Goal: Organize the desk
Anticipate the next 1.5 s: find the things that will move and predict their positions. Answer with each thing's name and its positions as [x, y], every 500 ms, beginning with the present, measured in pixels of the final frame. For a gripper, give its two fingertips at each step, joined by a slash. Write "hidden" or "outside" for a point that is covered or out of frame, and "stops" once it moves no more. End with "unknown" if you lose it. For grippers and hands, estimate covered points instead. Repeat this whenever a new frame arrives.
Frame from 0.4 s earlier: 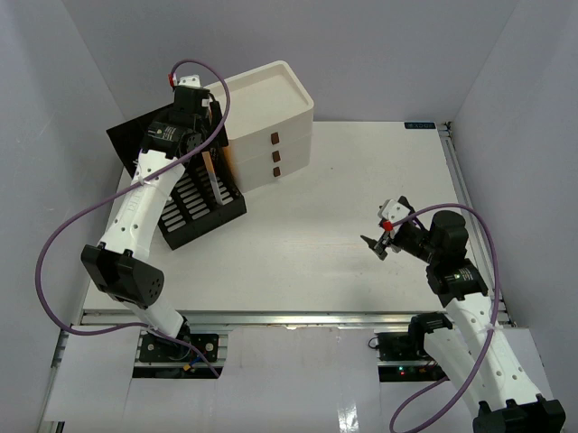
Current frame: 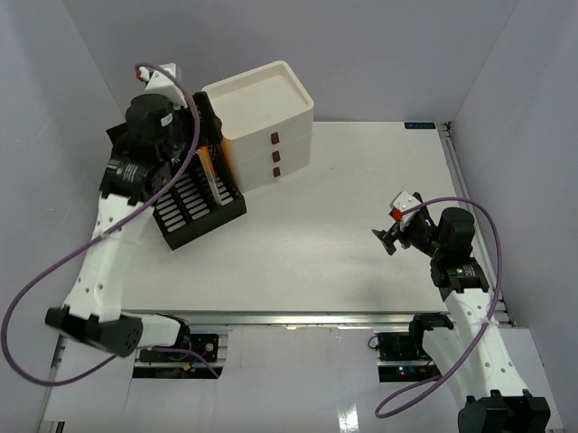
robot's left gripper: [184, 126]/[218, 121] [247, 186]/[266, 197] [252, 218]/[267, 235] [248, 213]/[264, 231]
robot's right gripper: [372, 229]/[393, 205] [392, 223]/[417, 207] [402, 217]/[430, 210] [407, 211]/[436, 209]

